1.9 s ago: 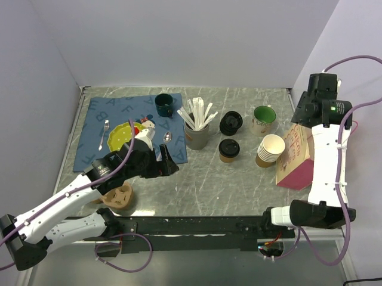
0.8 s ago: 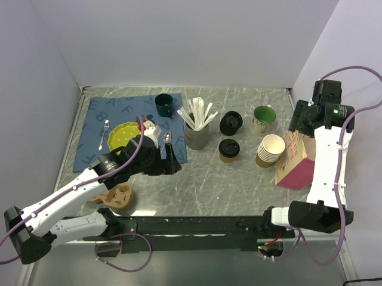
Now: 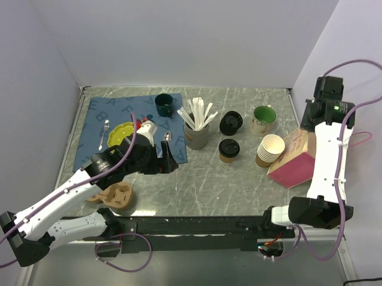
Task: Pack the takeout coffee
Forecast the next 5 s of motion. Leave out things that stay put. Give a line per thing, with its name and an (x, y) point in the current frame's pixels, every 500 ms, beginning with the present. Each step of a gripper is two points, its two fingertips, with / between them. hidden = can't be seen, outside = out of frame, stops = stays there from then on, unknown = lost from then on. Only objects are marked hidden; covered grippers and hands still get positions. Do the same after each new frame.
paper bag with pink handles: (301, 155) (310, 115) (278, 96) (230, 123) (207, 173) (207, 176) (209, 168) stops
robot's left gripper: (157, 166)/(177, 165) (153, 164)/(173, 163) (142, 158)/(163, 157) (130, 154)/(152, 148) (128, 156)/(149, 143) (129, 162)/(149, 149) (132, 166)/(152, 153) (123, 169)/(139, 153) (108, 185)/(118, 169) (96, 192)/(103, 177) (100, 194)/(106, 183)
robot's right gripper: (310, 130)/(310, 130) (324, 95)/(324, 95) (289, 84)/(289, 84) (224, 129)/(224, 129) (210, 169)/(210, 169) (218, 180)/(218, 180) (211, 179)/(211, 178) (215, 178)/(216, 167) (211, 179)/(217, 161) (214, 182)/(221, 167) (213, 184)/(221, 170)

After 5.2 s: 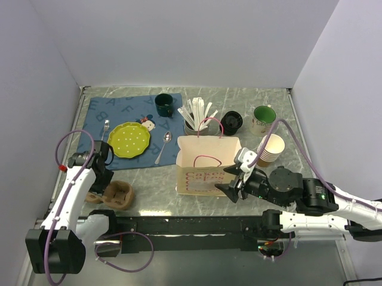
brown pulp cup carrier: (108, 192) (108, 192) (108, 192) (107, 190) (102, 178) (103, 160) (118, 132) (162, 115) (191, 116) (202, 124) (206, 129)
robot's left gripper: (101, 194)/(107, 184) (102, 196)/(107, 186) (103, 196)/(108, 186) (103, 195)/(107, 188) (100, 185)/(103, 178) (96, 166)/(100, 159) (106, 138)/(112, 133) (160, 110)/(167, 112) (192, 116)/(197, 123) (197, 123)/(201, 131) (201, 128)/(205, 136)
robot's right gripper: (214, 184)/(222, 169) (216, 180)/(225, 165) (217, 179)/(226, 164) (218, 179)/(227, 163) (216, 178)/(225, 163) (218, 171)/(228, 157) (233, 165)/(246, 154) (244, 167)/(257, 159) (253, 165)/(266, 157) (253, 163)/(266, 155) (252, 162)/(266, 154)

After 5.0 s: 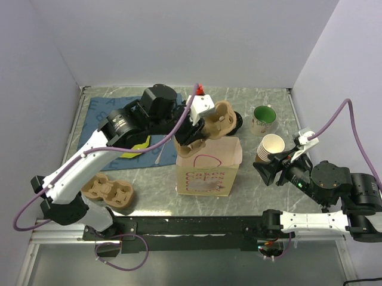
paper bag with pink handles: (208, 166) (208, 166) (208, 166) (208, 166) (208, 166) (208, 165) (205, 163) (203, 163) stops
brown pulp cup carrier: (206, 129) (207, 138) (213, 136) (213, 141) (215, 140) (212, 144) (206, 149) (204, 150) (202, 151) (200, 152) (199, 153)
robot's left gripper: (201, 128)/(204, 136) (203, 137)/(206, 145) (208, 135)/(211, 143) (207, 142)/(209, 149) (212, 137)/(214, 146) (208, 143)/(209, 152) (203, 146)/(204, 154) (201, 147)/(203, 155) (200, 148)/(201, 156) stops
robot's right gripper: (252, 162)/(266, 154) (251, 162)/(265, 154) (248, 162)/(261, 155) (245, 162)/(259, 155) (244, 161)/(259, 154) (245, 160)/(260, 153) (250, 154)/(265, 152) (249, 145)/(265, 146) (236, 145)/(245, 146) (235, 150)/(241, 150) (234, 149)/(238, 150)

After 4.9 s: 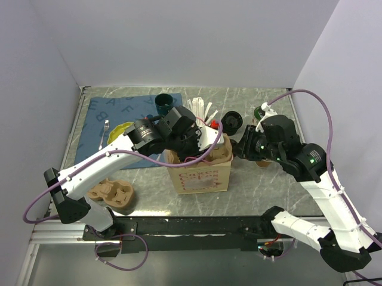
brown pulp cup carrier: (199, 153) (199, 153) (200, 154) (200, 154) (200, 156) (200, 156) (200, 157) (201, 158) (199, 165) (198, 173) (198, 174)
robot's left gripper: (198, 150)/(199, 158) (197, 151)/(199, 159) (198, 152)/(199, 159) (197, 153)/(199, 160) (197, 154)/(198, 162) (197, 155)/(198, 162) (197, 155)/(198, 162) (197, 157)/(198, 164) (196, 161)/(197, 169) (196, 146)/(201, 167) (190, 124)/(203, 146)

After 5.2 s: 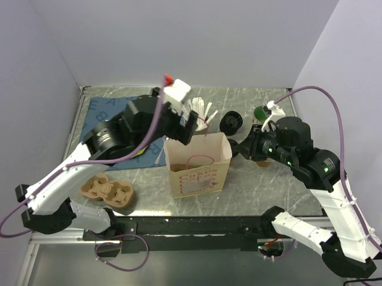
robot's left gripper: (174, 110)/(197, 125) (145, 123)/(170, 122) (137, 147)/(160, 139) (134, 146)/(156, 140) (134, 149)/(155, 143) (135, 151)/(158, 146) (133, 148)/(155, 142) (132, 147)/(154, 141) (132, 146)/(154, 141) (132, 145)/(155, 141) (136, 144)/(160, 140)
robot's right gripper: (237, 147)/(240, 147) (239, 151)/(243, 151) (239, 148)/(244, 148) (246, 121)/(252, 122) (233, 134)/(250, 135) (228, 142)/(242, 140) (222, 144)/(237, 140) (225, 145)/(239, 140) (221, 147)/(236, 141) stops

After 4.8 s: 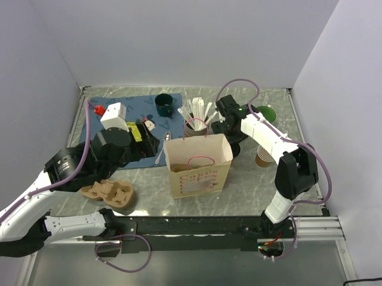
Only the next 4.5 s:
coffee cup with black lid: (229, 151) (229, 152) (231, 154) (233, 155) (236, 147) (238, 128) (230, 131) (215, 154) (204, 169) (199, 173)
robot's left gripper: (135, 144)/(158, 140) (137, 143)/(161, 140) (138, 142)/(162, 140) (140, 143)/(164, 141) (145, 149)/(167, 145) (153, 154)/(169, 149) (153, 148)/(165, 144) (159, 146)/(169, 144) (170, 147)/(171, 147) (164, 150)/(174, 151)
robot's right gripper: (223, 147)/(238, 142) (222, 148)/(237, 144) (224, 151)/(239, 147) (226, 153)/(241, 149) (228, 151)/(243, 148) (236, 121)/(254, 118) (230, 123)/(247, 116) (218, 155)/(232, 143) (207, 173)/(219, 157) (198, 177)/(212, 162)

